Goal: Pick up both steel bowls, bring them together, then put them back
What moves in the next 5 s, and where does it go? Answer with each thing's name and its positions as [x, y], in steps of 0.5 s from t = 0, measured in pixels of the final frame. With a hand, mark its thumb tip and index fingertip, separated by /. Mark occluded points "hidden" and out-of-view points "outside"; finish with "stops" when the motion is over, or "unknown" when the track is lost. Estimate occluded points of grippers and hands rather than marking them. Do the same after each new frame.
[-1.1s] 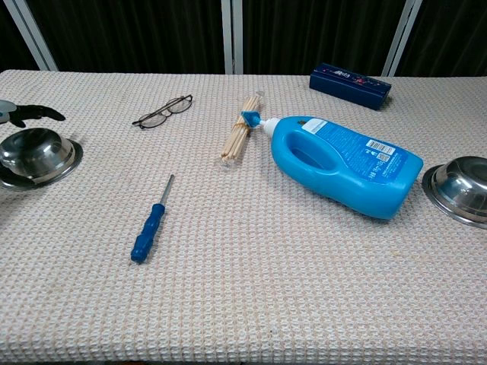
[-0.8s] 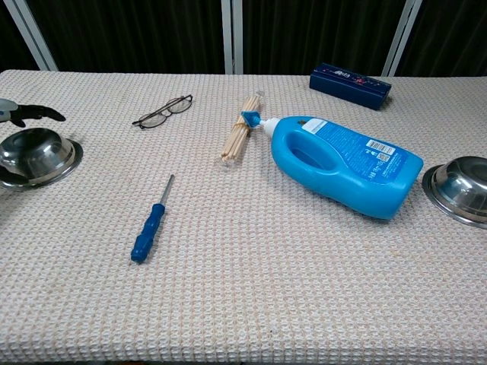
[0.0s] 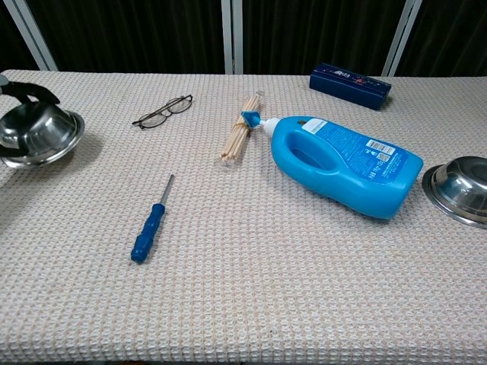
steel bowl: [467, 192] [467, 192] [466, 192] [457, 184] [457, 184] [467, 174] [481, 68] [346, 5] hidden hidden hidden
right robot hand: outside outside [485, 186]/[464, 135] [478, 194]/[443, 146] [477, 195]/[441, 145] [485, 169]/[462, 137] outside [373, 0]/[339, 0] [270, 0]/[243, 0] [252, 0]/[223, 0] [255, 0]/[226, 0]

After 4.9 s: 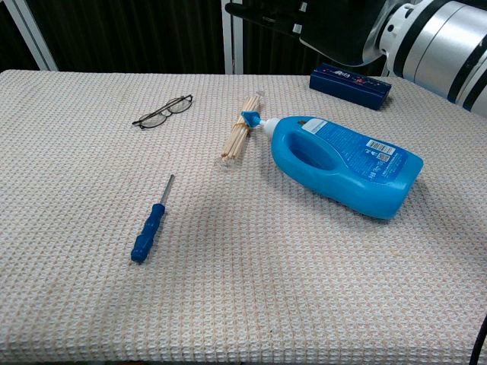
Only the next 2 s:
steel bowl: hidden hidden [3, 33] [11, 124] [44, 149]
steel bowl: hidden hidden [433, 37] [482, 152] [481, 177]
left robot hand: outside outside outside [4, 139]/[22, 88] [27, 167]/[64, 116]
right robot hand: [255, 0]/[226, 0] outside [457, 30]/[437, 24] [485, 148]/[479, 118] outside

